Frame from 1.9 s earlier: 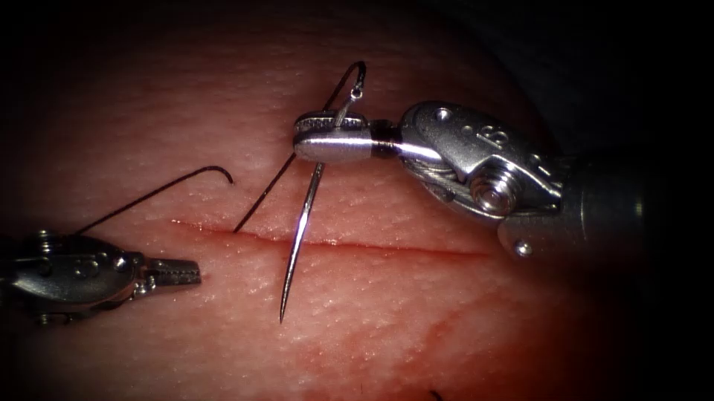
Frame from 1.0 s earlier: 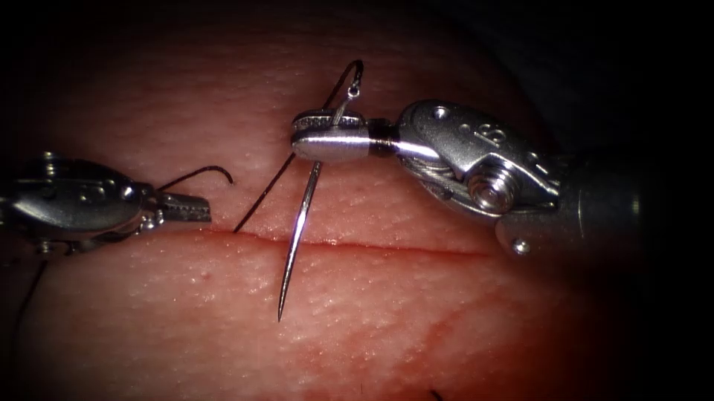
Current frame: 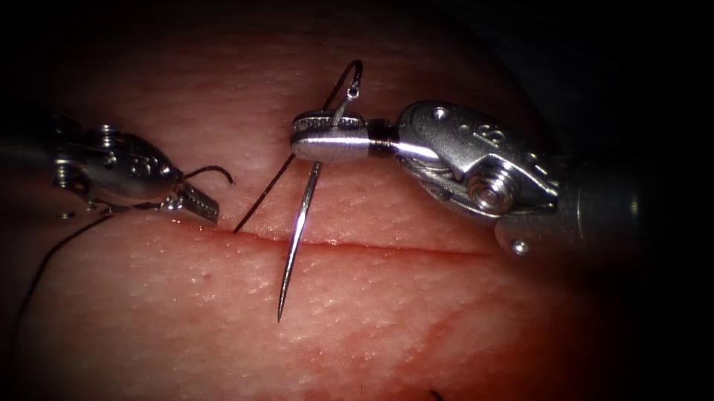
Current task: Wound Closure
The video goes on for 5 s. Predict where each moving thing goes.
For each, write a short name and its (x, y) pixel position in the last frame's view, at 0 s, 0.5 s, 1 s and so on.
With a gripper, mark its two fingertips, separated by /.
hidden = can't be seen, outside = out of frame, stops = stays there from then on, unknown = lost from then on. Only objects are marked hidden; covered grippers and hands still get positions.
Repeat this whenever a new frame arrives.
curved suture needle: (308, 199) (304, 204) (299, 208) (295, 213) (295, 232) (269, 187) (250, 189) (230, 191) (214, 202) (201, 228) (203, 228)
black suture thread: (212, 180) (208, 184) (204, 188) (201, 192) (192, 189) (190, 184) (181, 180) (173, 175) (166, 173) stops
left gripper: (218, 207)/(215, 221) (214, 225)/(211, 236) (211, 243)/(206, 251) (211, 254)/(206, 260) (204, 233)/(193, 267) (201, 232)/(191, 267) (199, 230)/(191, 268) (196, 228)/(191, 269) (194, 226)/(190, 270) (192, 224)/(187, 270) (161, 225)/(166, 284)
right gripper: (293, 121)/(291, 143) (289, 126)/(287, 147) (285, 131)/(283, 152) (280, 136)/(279, 157) (274, 157)/(273, 177) (258, 113)/(254, 129) (235, 117)/(232, 136) (211, 122)/(210, 144) (192, 139)/(191, 162) (178, 174)/(176, 196) (181, 173)/(179, 195)

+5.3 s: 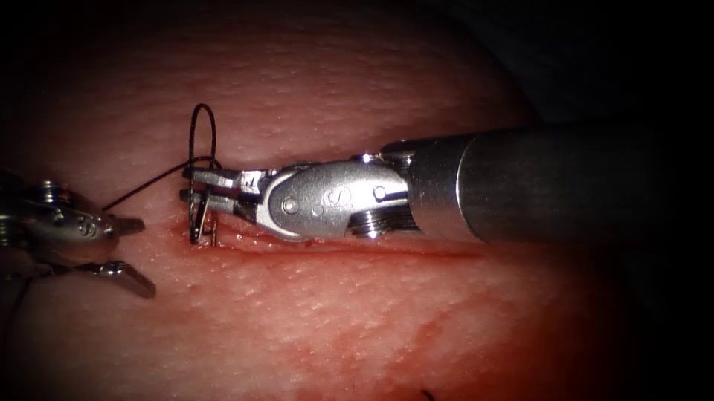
curved suture needle: (204, 228) (210, 225) (217, 214) (219, 206) (221, 200) (221, 196) (219, 192) (216, 189) (225, 189) (229, 194) (219, 212)
black suture thread: (165, 178) (167, 178) (179, 177) (182, 173) (184, 171) (184, 170) (184, 170) (183, 170) (187, 167) (189, 168) (183, 173)
left gripper: (143, 225)/(153, 293) (163, 278)/(166, 295) (184, 313)/(187, 329) (187, 318)/(190, 332) (187, 320)/(190, 334) (187, 320)/(189, 335) (186, 321)/(188, 335) (185, 321)/(187, 335) (184, 322)/(186, 336) (180, 321)/(182, 336) (164, 320)/(165, 334)
right gripper: (183, 173)/(181, 195) (191, 168)/(187, 189) (205, 145)/(199, 166) (207, 133)/(201, 152) (210, 125)/(203, 141) (208, 126)/(202, 141) (204, 129)/(199, 142) (197, 136)/(191, 145) (204, 147)/(201, 151) (206, 164)/(203, 168) (197, 185)/(195, 191)

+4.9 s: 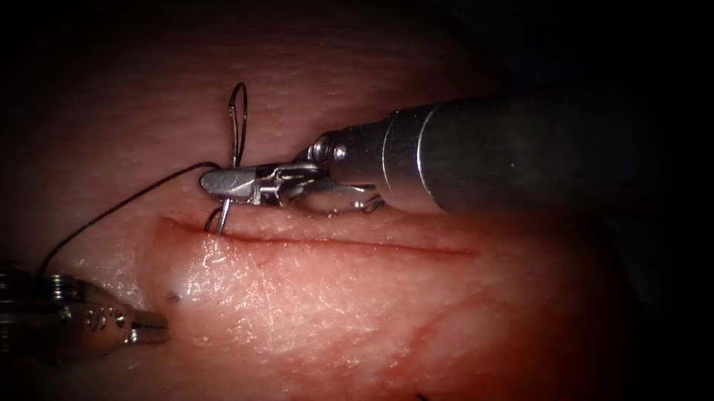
curved suture needle: (225, 204) (195, 243) (194, 245) (192, 247) (191, 245) (202, 232) stops
black suture thread: (184, 173) (176, 176) (174, 174) (171, 173) (164, 178) (174, 180) (176, 179) (176, 179) (176, 180) (176, 185) (176, 189)
left gripper: (166, 321)/(167, 335) (154, 315)/(155, 330) stops
right gripper: (203, 177)/(201, 183) (175, 218)/(172, 224) (180, 192)/(167, 201) (185, 166)/(163, 178) (156, 147)/(144, 173) (154, 164)/(151, 171) (168, 161)/(161, 175) (198, 148)/(181, 183) (208, 137)/(195, 167) (196, 151)/(187, 170) (184, 166)/(180, 174)

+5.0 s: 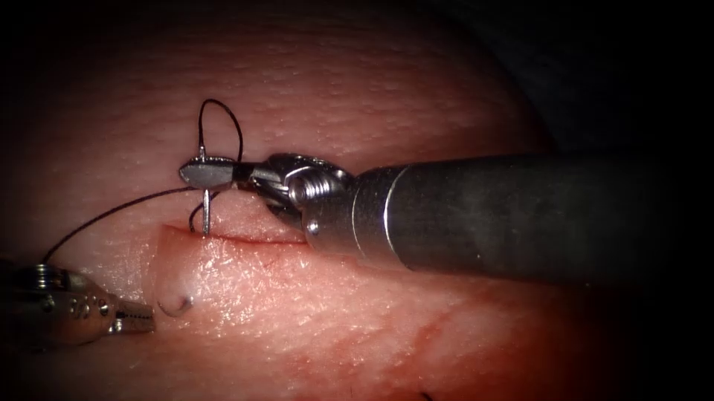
curved suture needle: (204, 233) (187, 265) (188, 276) (200, 252) (205, 249) (207, 248) (207, 248) (207, 248) (206, 251) (201, 265) (189, 262)
black suture thread: (176, 189) (168, 213) (171, 219) (185, 209) (192, 190) (196, 183) stops
left gripper: (152, 311)/(154, 326) (152, 312)/(153, 327) (152, 313)/(154, 329) (151, 311)/(153, 326) (151, 293)/(156, 325) (162, 287)/(165, 323) (179, 280)/(181, 323) (206, 262)/(207, 335) (216, 266)/(217, 324) (223, 277)/(223, 304) (220, 272)/(218, 297)
right gripper: (184, 166)/(180, 174) (172, 204)/(168, 209) (177, 211)/(172, 219) (193, 167)/(178, 192) (210, 166)/(199, 200) (239, 169)/(232, 209) (267, 173)/(263, 216) (269, 176)/(265, 219) (268, 175)/(265, 218) (269, 177)/(266, 221) (266, 179)/(264, 226)

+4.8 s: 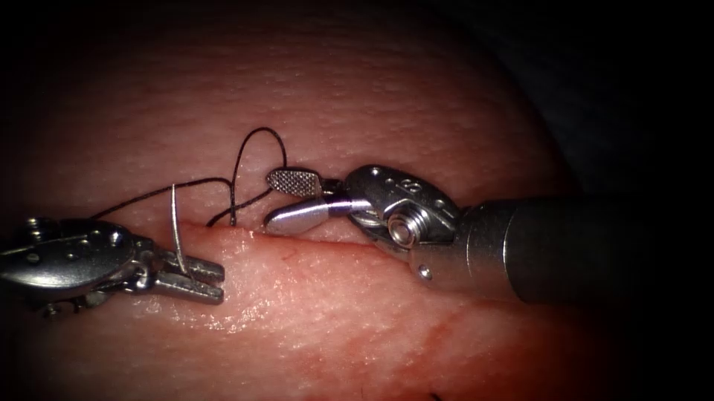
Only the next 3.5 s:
curved suture needle: (193, 265) (183, 258) (173, 239) (168, 237) (160, 214) (152, 182) hidden hidden
black suture thread: (199, 185) (193, 187) (184, 192) (169, 207) (153, 217) (145, 213) (157, 201) (168, 189)
left gripper: (223, 273)/(222, 297) (216, 272)/(213, 295) (209, 262)/(206, 276) (204, 237)/(200, 248) (199, 204)/(191, 217) (197, 176)/(184, 197) outside outside

